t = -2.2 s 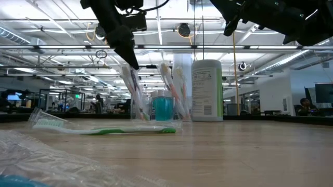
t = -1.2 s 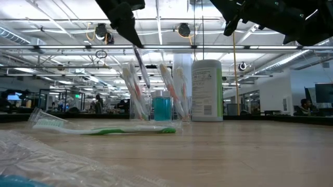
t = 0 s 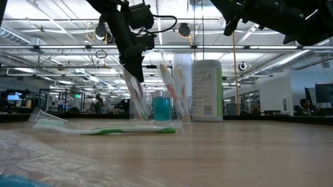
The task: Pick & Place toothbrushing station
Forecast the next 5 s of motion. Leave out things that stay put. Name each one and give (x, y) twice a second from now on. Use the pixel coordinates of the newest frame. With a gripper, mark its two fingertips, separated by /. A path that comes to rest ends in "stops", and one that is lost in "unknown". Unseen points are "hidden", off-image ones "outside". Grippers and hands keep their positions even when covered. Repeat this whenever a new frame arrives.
wrapped green toothbrush: (104, 128) (104, 128) (104, 128) (104, 128) (104, 128) (104, 128) (104, 128) (103, 128) (104, 128) (102, 128) (97, 128)
robot's left gripper: (141, 82)/(142, 82) (139, 67)/(140, 67) (124, 41)/(125, 39) (110, 39)/(108, 35) (102, 57)/(98, 52) stops
robot's right gripper: outside outside outside outside (145, 22)/(145, 29) (96, 61)/(99, 69) (101, 91)/(104, 97) (106, 125)/(108, 127) (106, 120)/(108, 121) (96, 122)/(98, 124) (100, 131)/(100, 131)

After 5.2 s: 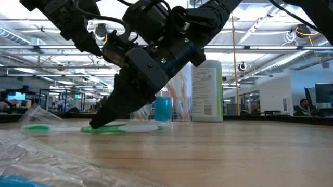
wrapped green toothbrush: (95, 128) (114, 94) (135, 62) (162, 42) (171, 44) (169, 66) (169, 79) (170, 82) (171, 86) (174, 87) (178, 87)
robot's left gripper: (102, 56)/(98, 51) (102, 56)/(98, 51) (102, 56)/(98, 51) (102, 55)/(99, 50) (107, 50)/(104, 45) stops
robot's right gripper: (100, 131)/(100, 131) (101, 104)/(101, 104) (131, 54)/(131, 54) (155, 18)/(155, 18) (175, 31)/(175, 31) (162, 53)/(162, 53) (165, 66)/(165, 66) (168, 64)/(168, 64) (168, 72)/(168, 72) (173, 80)/(173, 80) (180, 76)/(180, 76)

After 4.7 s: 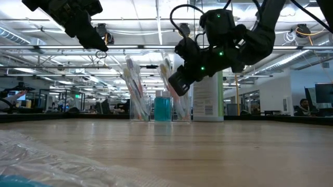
wrapped blue toothbrush: (39, 171) (39, 171) (39, 171) (39, 171) (39, 171) (39, 171) (39, 171) (39, 173) (65, 173) (113, 135) (129, 85)
robot's left gripper: (107, 50)/(104, 45) (107, 50)/(104, 45) (107, 50)/(104, 45) (107, 50)/(104, 45) (107, 51)/(104, 45) (97, 39)/(88, 29) (73, 10)/outside (44, 96)/outside outside (8, 154)/outside (90, 53)/(87, 53)
robot's right gripper: (174, 79)/(174, 79) (180, 78)/(180, 78) (184, 87)/(184, 87) (182, 81)/(184, 80) (179, 68)/(184, 64) (178, 44)/(183, 42) (177, 43)/(183, 42) (178, 38)/(184, 39) (179, 35)/(185, 35) (171, 31)/(175, 33) (158, 40)/(160, 46)

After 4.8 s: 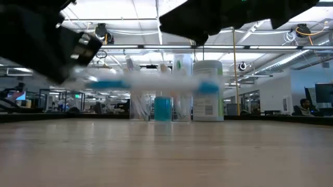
wrapped blue toothbrush: (127, 83) (130, 88) (138, 84) (146, 80) (153, 76) (153, 79) (155, 82) (156, 86) (160, 60) (157, 34) (155, 23)
robot's left gripper: (66, 83)/(60, 82) (98, 72)/(94, 73) (128, 59)/(126, 61) (133, 56)/(131, 59) (133, 55)/(132, 58) (133, 55)/(131, 58) (133, 56)/(131, 59) (135, 42)/(127, 53) outside/(118, 5) (122, 24)/(118, 21) (140, 22)/(138, 15)
robot's right gripper: (160, 21)/(160, 28) (155, 39)/(156, 45) (155, 57)/(158, 63) (137, 62)/(139, 69) (135, 66)/(135, 69) (135, 67)/(135, 68) (136, 70)/(136, 71) (139, 76)/(139, 77) (148, 56)/(148, 57) (142, 14)/(143, 14) outside

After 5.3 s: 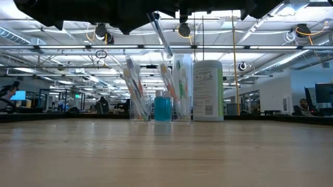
wrapped blue toothbrush: (155, 23) (155, 25) (154, 30) (152, 39) (142, 51) (142, 69) (143, 85) stops
robot's left gripper: (158, 15)/(157, 7) (162, 15)/(161, 11) (161, 19)/(161, 17) (159, 30)/(160, 29) (148, 47)/(149, 46) (147, 71)/(148, 71) (150, 88)/(151, 88) (149, 90)/(150, 90) (144, 85)/(147, 87) (138, 49)/(141, 47) (151, 40)/(152, 38)
robot's right gripper: outside/(142, 0) (141, 1)/(142, 2) (141, 8)/(143, 11) (153, 22)/(156, 24) (173, 11)/(175, 15) stops

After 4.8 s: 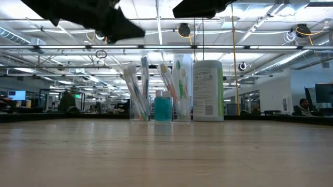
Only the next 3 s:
robot's left gripper: (144, 38)/(144, 35) (153, 58)/(153, 58) (142, 67)/(142, 67) (122, 37)/(123, 37) (97, 23)/(97, 23) (75, 26)/(75, 26) (67, 33)/(67, 33)
robot's right gripper: (174, 12)/(175, 15) (173, 12)/(175, 15) (174, 13)/(175, 15) (197, 18)/(197, 20) (241, 22)/(238, 25) (259, 32)/(256, 34) (271, 30)/(266, 33)

